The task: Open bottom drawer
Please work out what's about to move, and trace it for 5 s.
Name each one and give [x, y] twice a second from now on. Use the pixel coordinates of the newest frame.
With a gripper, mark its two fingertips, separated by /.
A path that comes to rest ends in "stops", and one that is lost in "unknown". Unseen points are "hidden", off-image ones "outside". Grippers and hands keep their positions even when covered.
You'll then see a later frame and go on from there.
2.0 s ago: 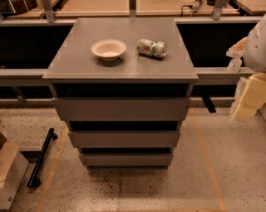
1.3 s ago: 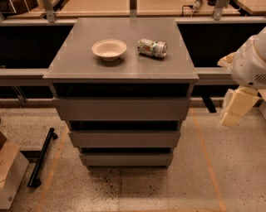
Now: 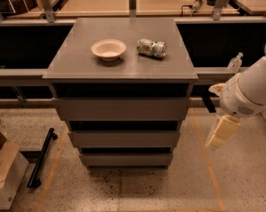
robot gripper: [209, 89]/[209, 147] [204, 95]/[202, 150] [197, 103]/[193, 153] [186, 111]/[182, 156] [173, 119]/[169, 159] [162, 123]/[158, 160] [160, 125]/[156, 161] [156, 130]/[150, 162] [155, 135]/[147, 164] [154, 137]/[147, 166] [154, 141]/[148, 170]

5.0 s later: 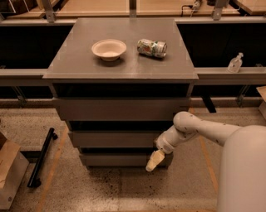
robot gripper: [154, 141]/[148, 170] [156, 146]/[150, 173] [157, 148]/[152, 174] [157, 150]/[152, 175] [157, 152]/[153, 177] [158, 152]/[156, 177] [159, 151]/[157, 176] [158, 152]/[154, 177] [160, 150]/[154, 174] [160, 149]/[153, 172] [159, 149]/[150, 171]

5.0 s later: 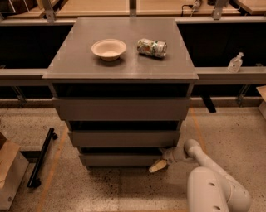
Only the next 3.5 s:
grey bottom drawer: [126, 159] [126, 160] [126, 163] [126, 165] [126, 169] [126, 170] [126, 172] [125, 174]
robot gripper: [159, 149]/[150, 171] [157, 153]/[149, 169] [151, 160]/[149, 166] [152, 163]/[151, 168] [154, 164]/[155, 167] [154, 171]/[153, 175] [153, 177]/[150, 182] [153, 178]/[151, 186]

